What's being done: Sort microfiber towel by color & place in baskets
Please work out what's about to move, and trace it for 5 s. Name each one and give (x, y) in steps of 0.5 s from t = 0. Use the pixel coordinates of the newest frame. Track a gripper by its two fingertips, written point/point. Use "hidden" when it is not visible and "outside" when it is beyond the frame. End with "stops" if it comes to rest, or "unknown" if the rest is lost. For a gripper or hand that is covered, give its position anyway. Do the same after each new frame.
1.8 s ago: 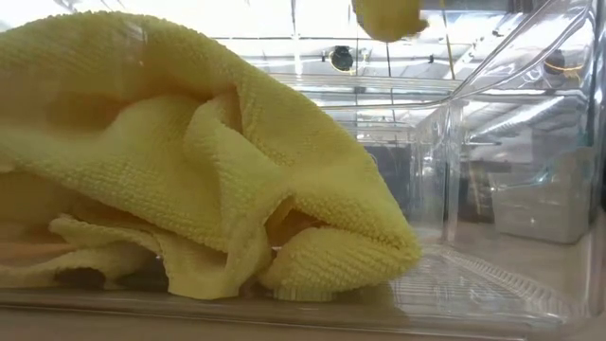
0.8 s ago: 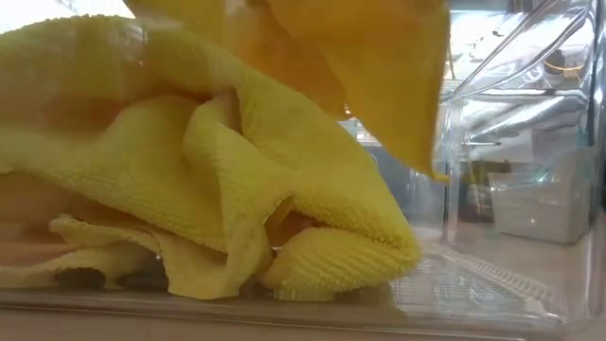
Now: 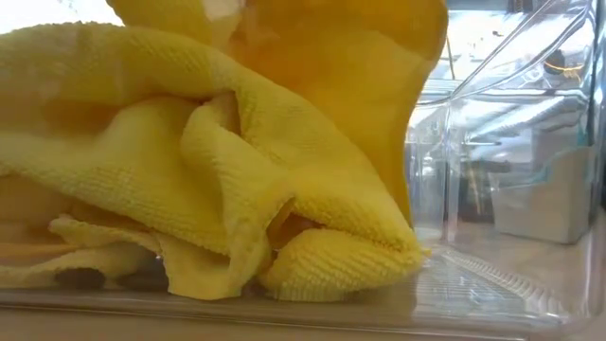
yellow microfiber towel with tag: (322, 83) (323, 82) (317, 76) (322, 78) (333, 81) (367, 83) (382, 99) (391, 119) (395, 128) stops
robot's left gripper: (264, 14)/(264, 14) (263, 18)/(263, 18) (277, 2)/(276, 1) outside outside (261, 20)/(251, 14) outside outside outside (204, 91)/(182, 87) outside
robot's right gripper: outside outside outside (355, 7)/(353, 18) outside/(351, 8) outside outside (315, 15)/(315, 16) (343, 85)/(343, 85) (374, 55)/(374, 55) outside

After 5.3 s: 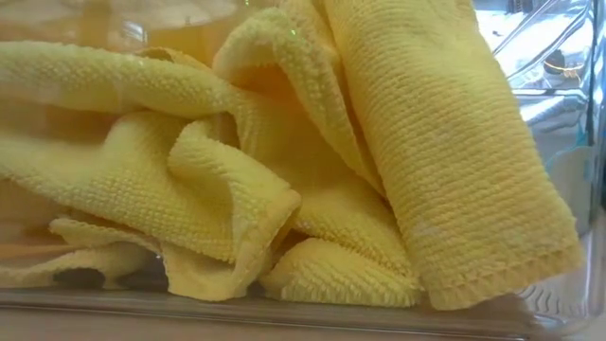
yellow microfiber towel with tag: (393, 131) (401, 144) (402, 145) (383, 156) (372, 165) (366, 167) (365, 166) (367, 166) (371, 167) stops
crumpled yellow microfiber towel: (180, 181) (194, 181) (197, 181) (195, 185) (193, 191) stops
robot's right gripper: outside (252, 95)/(252, 95) (237, 76)/(237, 76) (179, 59)/(179, 59) (160, 190)/(160, 190) (160, 47)/(160, 47) outside (294, 160)/(294, 160) (299, 145)/(299, 145) (295, 63)/(295, 63) (295, 110)/(295, 110)

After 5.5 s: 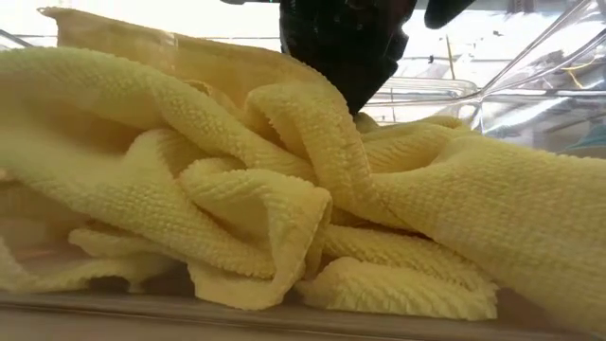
robot's left gripper: outside outside outside (169, 8)/(163, 6) (90, 137)/(82, 135) (50, 165)/(34, 162) (26, 179)/outside (1, 234)/outside (17, 212)/(13, 212) (81, 103)/(77, 102) outside
robot's right gripper: (292, 170)/(292, 170) (291, 181)/(291, 181) (321, 111)/(321, 111) (337, 50)/(337, 50) (334, 50)/(334, 50) (329, 49)/(329, 49) (325, 48)/(325, 48) (321, 49)/(321, 49) (291, 43)/(291, 43) (256, 38)/(256, 38) (170, 30)/(170, 30)

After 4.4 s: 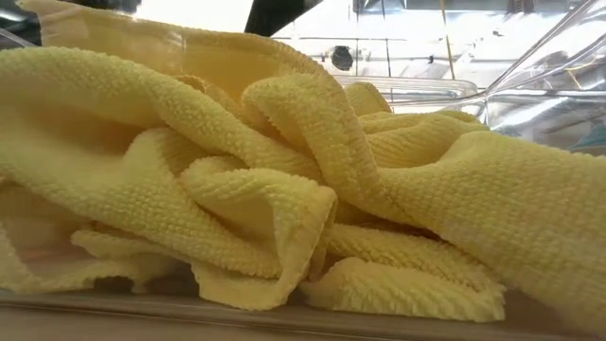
orange microfiber towel: hidden (52, 33) (99, 32) (157, 30) (201, 27) (189, 22) (175, 20) (195, 19) (197, 17) (178, 16) (177, 15)
robot's left gripper: (76, 128)/(72, 127) (77, 10)/(71, 7) outside outside outside outside outside outside outside outside outside
robot's right gripper: (262, 38)/(262, 38) (199, 54)/(199, 54) outside outside outside outside outside outside outside outside outside

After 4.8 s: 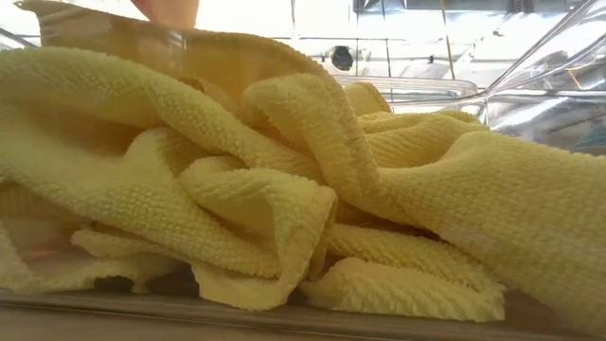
orange microfiber towel: (169, 15) (190, 14) (211, 14) (304, 7) (340, 37) (327, 90) hidden hidden hidden hidden hidden
robot's left gripper: outside outside outside outside outside outside outside outside outside outside (283, 57)/(283, 59)
robot's right gripper: outside outside outside outside outside (320, 84)/(321, 84) (293, 107)/(297, 106) (288, 109)/(297, 107) (316, 64)/(319, 66) (369, 23)/(371, 22) (380, 25)/(383, 24)

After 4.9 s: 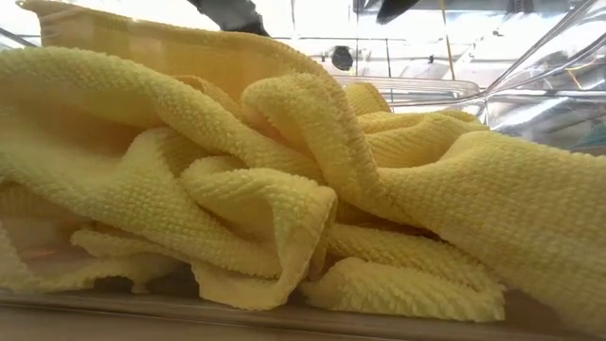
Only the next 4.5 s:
crumpled yellow microfiber towel: (195, 193) (195, 193) (198, 195) (203, 197) (208, 199) stops
orange microfiber towel: hidden hidden hidden hidden hidden hidden hidden hidden (250, 62) (245, 45)
robot's left gripper: (279, 56)/(279, 59) (278, 97)/(280, 97) (273, 159)/(279, 155) (272, 188)/(278, 185) (268, 208)/(273, 207) (261, 219)/(264, 220) (259, 209)/(259, 209) (262, 125)/(262, 125) (259, 33)/(259, 33) outside
robot's right gripper: (381, 22)/(383, 21) (375, 24)/(380, 23) (374, 19)/(379, 19) (373, 18)/(378, 18) (370, 16)/(376, 16) (370, 16)/(375, 16) (366, 15)/(372, 16) (340, 24)/(347, 23) (293, 3)/(300, 4) (288, 71)/(304, 67)

